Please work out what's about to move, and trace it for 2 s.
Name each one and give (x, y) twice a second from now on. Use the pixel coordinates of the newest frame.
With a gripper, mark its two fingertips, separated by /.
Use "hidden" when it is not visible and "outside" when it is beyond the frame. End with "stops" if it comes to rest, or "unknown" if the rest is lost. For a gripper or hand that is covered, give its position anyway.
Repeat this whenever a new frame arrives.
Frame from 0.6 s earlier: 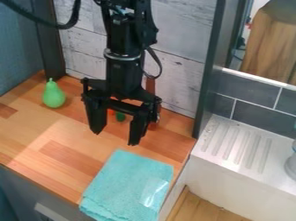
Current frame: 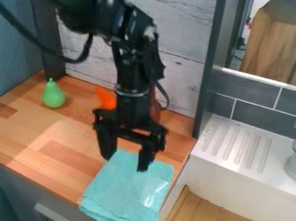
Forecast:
teal folded cloth: (127, 188) (127, 188) (108, 182) (71, 164) (59, 158)
black robot gripper: (108, 160)/(142, 171) (107, 179)/(140, 191) (85, 176)/(117, 187) (44, 152)/(78, 159) (28, 146)/(60, 153)

